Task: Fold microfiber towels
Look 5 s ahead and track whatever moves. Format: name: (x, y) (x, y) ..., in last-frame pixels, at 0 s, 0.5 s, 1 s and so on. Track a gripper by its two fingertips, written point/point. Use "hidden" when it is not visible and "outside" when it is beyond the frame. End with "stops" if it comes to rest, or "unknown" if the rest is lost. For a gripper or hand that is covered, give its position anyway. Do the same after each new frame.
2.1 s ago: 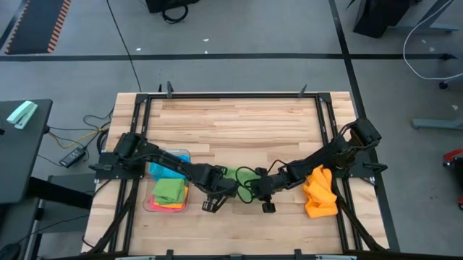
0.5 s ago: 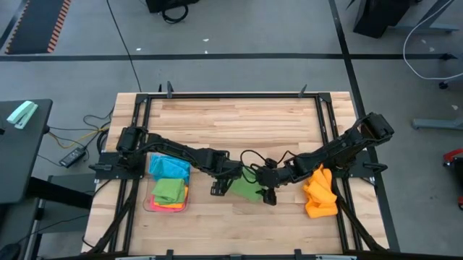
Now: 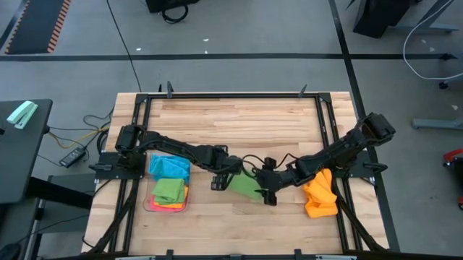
green microfiber towel: (246, 185) (244, 184) (244, 180) (244, 176) (244, 175) (244, 174) (242, 171) stops
robot's left gripper: (225, 164)/(224, 177) (226, 158)/(225, 171) (228, 170)/(226, 184) (230, 171)/(227, 185) (233, 170)/(230, 184) (233, 176)/(233, 186) (233, 169)/(233, 175) (225, 158)/(226, 165) (223, 158)/(225, 171) (223, 163)/(224, 171) (224, 167)/(224, 168)
robot's right gripper: (255, 191)/(256, 177) (248, 189)/(249, 176) (253, 182)/(255, 169) (251, 173)/(255, 161) (253, 172)/(256, 158) (257, 177)/(258, 163) (257, 178)/(257, 164) (255, 176)/(255, 162) stops

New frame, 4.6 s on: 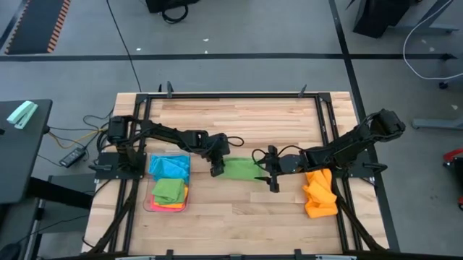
green microfiber towel: (241, 169) (238, 172) (237, 174) (237, 172) (238, 170) (244, 169) (248, 170) (253, 162) stops
robot's left gripper: (223, 163)/(224, 169) (224, 170)/(224, 170) (223, 172)/(223, 173) (223, 170)/(223, 170) (222, 165)/(221, 170) (217, 162)/(217, 170) (221, 167)/(221, 176) (238, 162)/(237, 174) (248, 151)/(247, 168) (248, 154)/(247, 172) (247, 153)/(247, 168)
robot's right gripper: (254, 177)/(254, 164) (253, 175)/(253, 161) (238, 172)/(236, 160) (235, 175)/(233, 164) (235, 171)/(234, 169) (242, 169)/(242, 168) (247, 171)/(247, 170) (249, 163)/(248, 162) (257, 159)/(257, 158) (257, 156)/(257, 154) (256, 161)/(256, 160)

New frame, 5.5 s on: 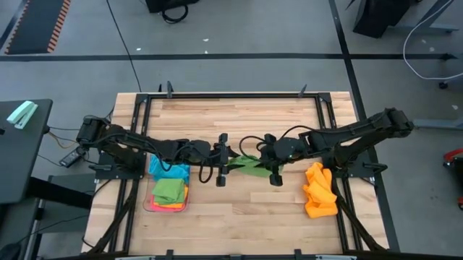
green microfiber towel: (255, 165) (253, 177) (252, 176) (248, 172) (245, 168) (245, 168) (245, 167) (245, 162) (245, 153) stops
robot's left gripper: (245, 158)/(245, 166) (241, 169)/(241, 171) (238, 170)/(239, 172) (235, 167)/(235, 168) (230, 165)/(231, 166) (230, 165)/(230, 166) (230, 166)/(231, 167) (230, 160)/(231, 161) (230, 153)/(231, 153) (231, 153)/(232, 153) (231, 155)/(234, 158)
robot's right gripper: (254, 166)/(254, 165) (252, 177)/(252, 176) (252, 178)/(252, 177) (253, 173)/(252, 169) (250, 162)/(250, 154) (247, 157)/(250, 150) (250, 165)/(254, 158) (255, 169)/(258, 162) (255, 156)/(257, 149) (256, 158)/(257, 151) (256, 162)/(257, 155)

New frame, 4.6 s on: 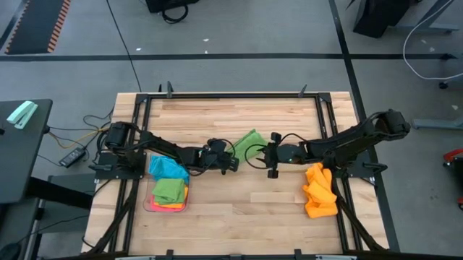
green microfiber towel: (245, 148) (245, 150) (244, 158) (244, 163) (244, 163) (244, 163) (244, 163) (244, 163) (243, 163) (240, 164) (237, 164)
robot's left gripper: (232, 153)/(233, 154) (231, 156)/(235, 160) (232, 170)/(236, 178) (237, 180)/(239, 187) (236, 187)/(234, 195) (240, 178)/(238, 188) (240, 177)/(236, 185) (239, 175)/(235, 178) (239, 175)/(238, 175) (232, 174)/(232, 174) (228, 174)/(227, 175)
robot's right gripper: (257, 158)/(257, 150) (256, 164)/(257, 157) (258, 172)/(258, 165) (258, 176)/(258, 169) (250, 174)/(250, 167) stops

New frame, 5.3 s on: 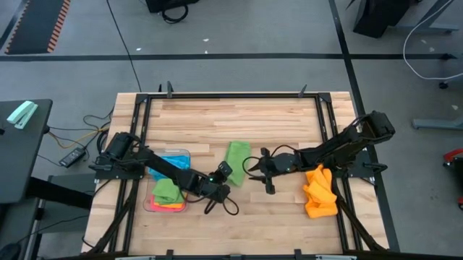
green microfiber towel: (237, 163) (232, 162) (227, 163) (225, 166) (225, 166) (225, 166) (225, 167) (225, 167) (226, 166) (225, 166) (228, 178)
robot's left gripper: (229, 174)/(228, 175) (224, 172)/(223, 173) (221, 178)/(220, 181) (219, 179)/(217, 184) (228, 178)/(227, 183) (227, 182)/(225, 188) (225, 182)/(223, 187) (226, 181)/(222, 192) (224, 177)/(221, 186) (222, 180)/(221, 182) (223, 194)/(223, 194)

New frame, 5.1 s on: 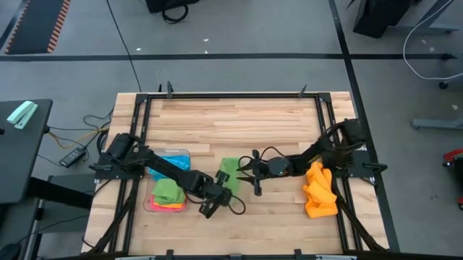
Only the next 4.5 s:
green microfiber towel: (229, 181) (232, 183) (236, 178) (235, 178) (235, 178) (235, 175) (236, 173) (236, 173) (236, 172) (238, 176)
robot's left gripper: (224, 196)/(223, 197) (226, 198)/(226, 199) (232, 182)/(231, 184) (230, 186)/(229, 187) (230, 186)/(229, 188) (231, 180)/(231, 182) (230, 178)/(229, 179) (234, 170)/(234, 171) (236, 166)/(235, 168) (237, 164)/(234, 176)
robot's right gripper: (237, 178)/(237, 170) (231, 182)/(230, 174) (232, 184)/(231, 177) (231, 179)/(231, 172) (234, 157)/(236, 150) (236, 163)/(238, 157) stops

